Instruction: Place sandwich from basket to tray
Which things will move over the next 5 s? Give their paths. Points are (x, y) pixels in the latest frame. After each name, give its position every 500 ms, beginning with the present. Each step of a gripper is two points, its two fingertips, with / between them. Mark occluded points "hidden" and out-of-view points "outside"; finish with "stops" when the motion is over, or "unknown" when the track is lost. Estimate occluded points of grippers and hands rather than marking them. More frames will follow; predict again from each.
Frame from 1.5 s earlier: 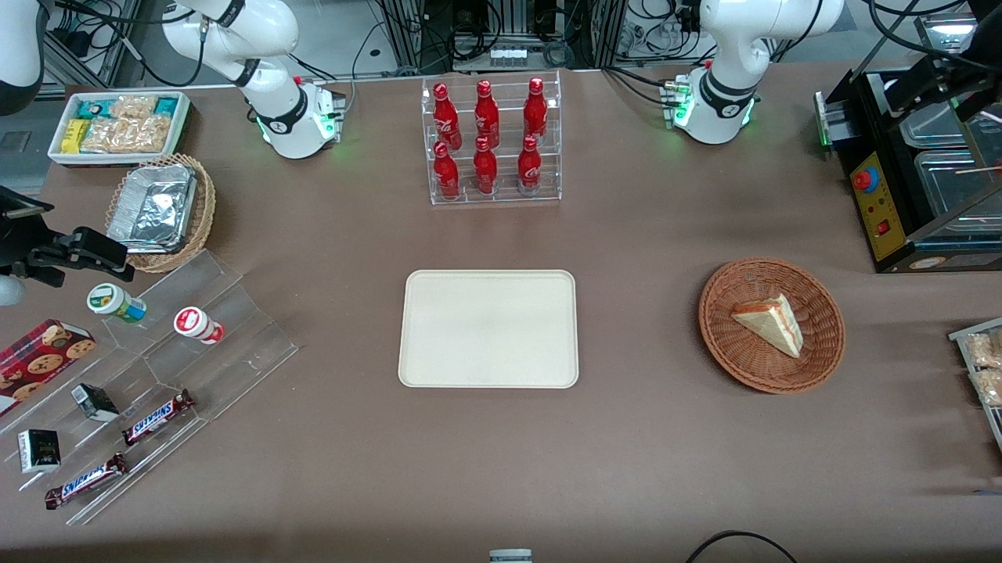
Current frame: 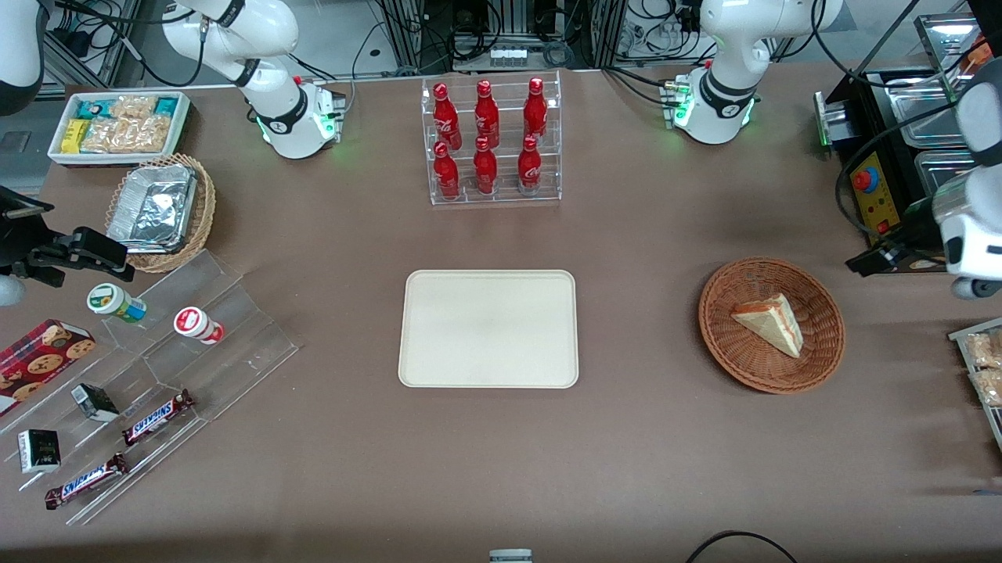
triangular sandwich: (772, 322) (772, 322) (772, 322) (772, 322) (772, 322) (772, 322) (771, 319) (769, 316) (743, 315) (682, 315) (626, 316)
gripper: (851, 266)/(890, 234) (816, 301)/(836, 264) (797, 327)/(812, 290) (782, 331)/(798, 295) (773, 328)/(790, 293) (767, 324)/(784, 289) (770, 321)/(778, 304) (777, 308)/(782, 300) (749, 297)/(755, 291) (686, 287)/(693, 283) (614, 286)/(622, 283)

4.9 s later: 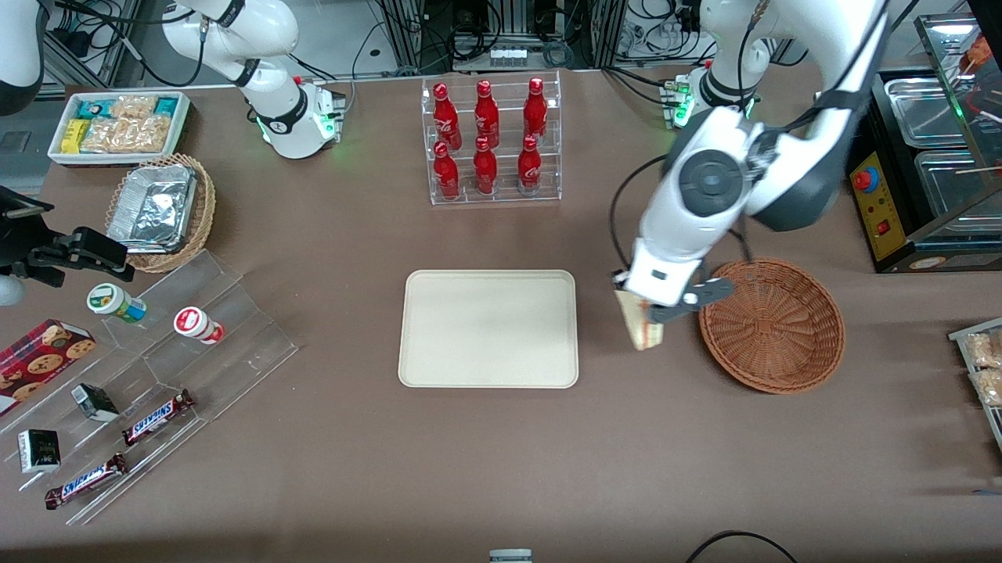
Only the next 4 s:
triangular sandwich: (639, 316) (593, 317) (546, 319) stops
gripper: (636, 286)/(644, 283) (570, 287)/(580, 285) (545, 295)/(555, 294) (539, 302)/(548, 301) (530, 306)/(556, 302) (525, 309)/(569, 299) (544, 293)/(591, 280) (595, 259)/(647, 237) (665, 232)/(722, 207)

